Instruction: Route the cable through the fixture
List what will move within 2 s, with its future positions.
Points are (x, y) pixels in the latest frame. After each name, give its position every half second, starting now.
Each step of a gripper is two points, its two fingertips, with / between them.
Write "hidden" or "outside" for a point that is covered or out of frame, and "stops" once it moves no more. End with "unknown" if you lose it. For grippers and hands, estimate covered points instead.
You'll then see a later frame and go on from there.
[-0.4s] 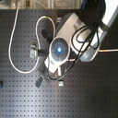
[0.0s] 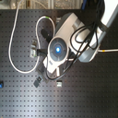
robot's right gripper: (59, 54)/(60, 53) (58, 55)/(59, 55) (63, 55)/(63, 54) (60, 52)/(61, 51) (61, 51)/(61, 50)

